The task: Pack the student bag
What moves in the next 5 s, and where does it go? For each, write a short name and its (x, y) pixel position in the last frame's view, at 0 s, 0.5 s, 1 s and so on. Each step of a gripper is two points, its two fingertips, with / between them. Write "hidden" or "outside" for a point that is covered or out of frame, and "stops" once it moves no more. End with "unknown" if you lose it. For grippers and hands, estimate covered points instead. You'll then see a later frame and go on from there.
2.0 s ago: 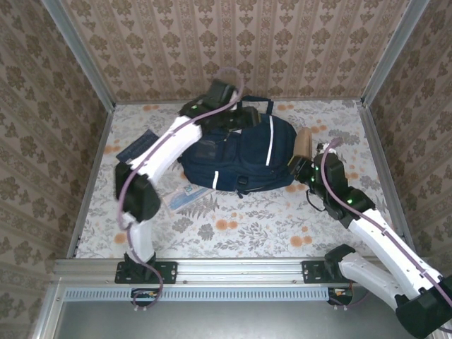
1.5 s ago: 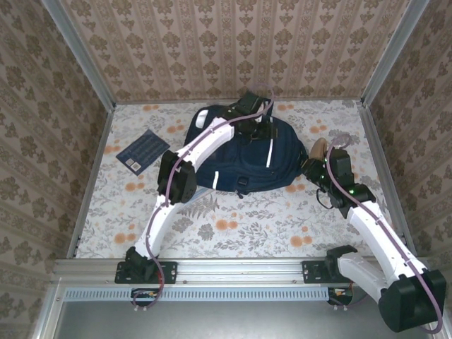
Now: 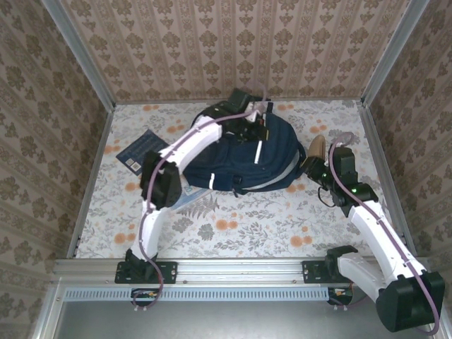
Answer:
robot's left gripper: (266, 138)/(266, 138) (248, 124)/(248, 124) (247, 121)/(247, 121) (244, 119)/(244, 119) (243, 120)/(243, 120) (243, 119)/(243, 119) (243, 119)/(243, 119) (246, 121)/(254, 117) (185, 142)/(197, 134) (154, 201)/(164, 186) (158, 201)/(167, 186)
robot's right gripper: (307, 163)/(314, 167) (274, 155)/(277, 159) (237, 153)/(240, 156) (224, 155)/(236, 157) (243, 161)/(259, 162) (250, 173)/(254, 174) (238, 162)/(247, 166) (286, 151)/(303, 159) (285, 159)/(304, 164) (265, 163)/(283, 165) (263, 170)/(279, 171)

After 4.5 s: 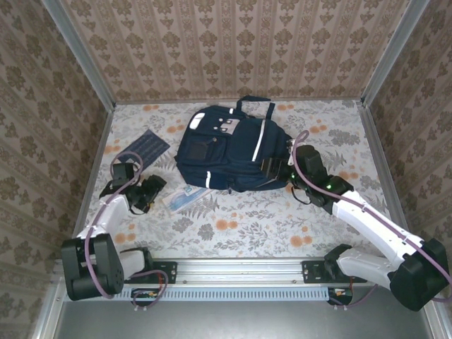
clear pack of blue pens: (189, 196) (193, 195) (197, 194) (201, 193) (204, 190) (209, 179) (215, 166) (220, 152) (226, 150) (233, 153) (254, 151)
robot's left gripper: (153, 201)/(163, 186) (158, 200)/(167, 186) (162, 202)/(170, 189) (180, 194)/(184, 188) (184, 189)/(184, 189) (173, 187)/(173, 187) (172, 162)/(172, 162) (190, 143)/(190, 143) (195, 140)/(195, 140) (198, 145)/(198, 145) (195, 149)/(203, 144)
robot's right gripper: (266, 163)/(283, 165) (263, 170)/(279, 171) (262, 170)/(278, 171) (262, 171)/(278, 171) (262, 171)/(278, 172) (262, 167)/(278, 168) (253, 162)/(271, 163) (247, 152)/(258, 156) (249, 142)/(251, 148) (255, 140)/(256, 143) (276, 143)/(276, 144)

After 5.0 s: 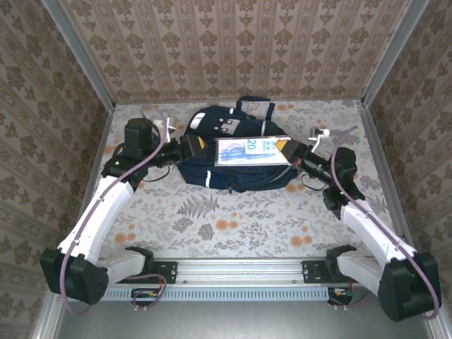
navy blue backpack: (236, 150) (238, 150) (240, 150) (239, 148) (237, 146) (236, 145) (234, 143) (231, 142) (229, 140) (227, 140) (223, 140)
tan glasses case: hidden hidden hidden hidden hidden (242, 174) (243, 175) (240, 173) (238, 171) (236, 170) (232, 159)
clear pack of blue pens: (254, 151) (291, 155) (328, 159) (326, 159) (322, 159) (304, 154) (281, 146) hidden hidden hidden hidden
pink pencil case: hidden hidden hidden hidden hidden (257, 162) (257, 166) (254, 164) (252, 162) (250, 162) (239, 161)
robot's left gripper: (194, 149)/(203, 144) (238, 137)/(251, 135) (261, 143)/(271, 141) (269, 144)/(275, 142) (266, 140)/(266, 140) (242, 115)/(242, 115) (243, 115)/(243, 115) (235, 110)/(235, 110) (231, 108)/(231, 108) (232, 108)/(232, 108) (232, 112)/(232, 112)
robot's right gripper: (277, 143)/(277, 144) (334, 150)/(334, 150) (342, 158)/(343, 159) (341, 157)/(343, 158) (341, 158)/(342, 159) (317, 152)/(318, 153) (282, 140)/(282, 141) (240, 128)/(248, 139) (254, 146)/(266, 154) (242, 171)/(253, 179) (233, 153)/(240, 164)

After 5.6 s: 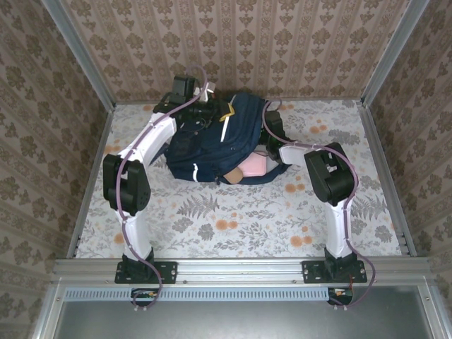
navy blue backpack: (222, 140) (222, 139) (222, 138) (221, 138) (217, 137) (216, 136) (214, 136) (212, 135) (221, 141) (236, 152) (241, 155)
tan glasses case: (227, 168) (230, 169) (231, 170) (228, 178) (227, 187) (239, 167) (252, 140) hidden hidden hidden hidden
pink pencil case: (244, 164) (244, 163) (242, 161) (235, 158) (231, 160) (234, 161) (235, 161) (234, 160) (239, 165) hidden hidden
robot's left gripper: (233, 112)/(233, 112) (231, 111)/(231, 111) (226, 107)/(226, 107) (226, 109)/(226, 109) (225, 109)/(225, 109) (220, 107)/(220, 107) (222, 107)/(222, 107) (219, 102)/(219, 102) (232, 109)/(232, 109) (261, 138)/(268, 135) (157, 121)/(170, 109)
robot's right gripper: (229, 122)/(233, 134) (251, 131)/(260, 140) (237, 171)/(253, 174) (227, 180)/(242, 184) (226, 178)/(228, 179) (250, 160)/(252, 161) (246, 121)/(247, 124) (212, 124)/(221, 136) (266, 124)/(277, 138) (295, 125)/(311, 139) (260, 130)/(279, 136)

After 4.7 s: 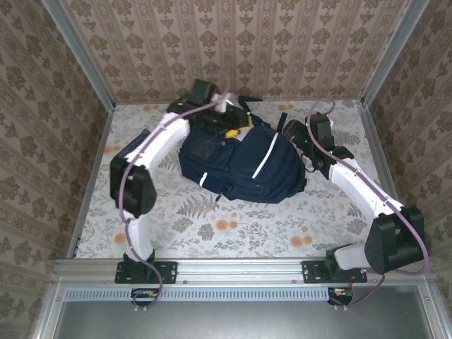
dark blue book: (141, 151) (142, 152) (142, 152) (145, 154) (155, 160) (160, 162) (160, 164) (159, 168) (157, 173) stops
robot's left gripper: (240, 132)/(251, 126) (137, 125)/(151, 115) (128, 137)/(145, 130) (131, 145)/(147, 138) (140, 165)/(154, 154) (147, 173)/(153, 167) (148, 168)/(148, 168) (147, 160)/(147, 160) (148, 168)/(148, 168) (143, 195)/(156, 180) (147, 197)/(157, 185)
robot's right gripper: (290, 128)/(307, 140) (239, 140)/(258, 143) (235, 152)/(253, 153) (233, 153)/(251, 155) (219, 154)/(236, 154) (190, 170)/(207, 165) (190, 174)/(206, 169) (191, 174)/(207, 170) (192, 174)/(207, 172) (191, 182)/(206, 179) (195, 186)/(211, 182)

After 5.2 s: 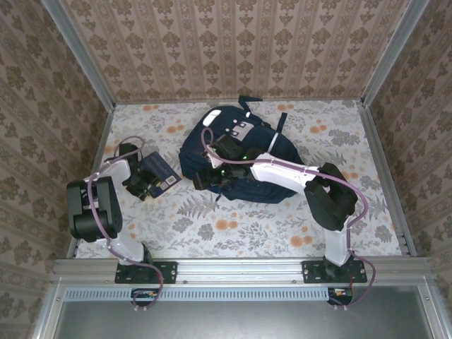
navy blue backpack: (240, 155) (241, 155) (242, 155) (242, 155) (242, 155) (243, 155) (244, 154) (246, 152) (249, 151) stops
dark blue book: (157, 174) (160, 167) (160, 174) (172, 187) (183, 200) (187, 205) (187, 203) (186, 199) (186, 196) (203, 162) (208, 154)
robot's left gripper: (149, 195)/(157, 186) (153, 185)/(154, 185) (159, 192)/(159, 192) (174, 218)/(174, 218) (163, 223)/(175, 216) (168, 216)/(173, 210) (173, 210)/(174, 209) (176, 207)/(176, 206) (169, 215)/(177, 206) (171, 176)/(181, 166) (189, 149)/(195, 140)
robot's right gripper: (197, 185)/(212, 181) (198, 183)/(214, 180) (199, 181)/(215, 178) (190, 177)/(206, 174) (194, 197)/(210, 192) (194, 201)/(206, 197) (193, 197)/(204, 195) (181, 191)/(190, 194) (190, 194)/(191, 194) (209, 158)/(210, 159) (212, 152)/(213, 153)

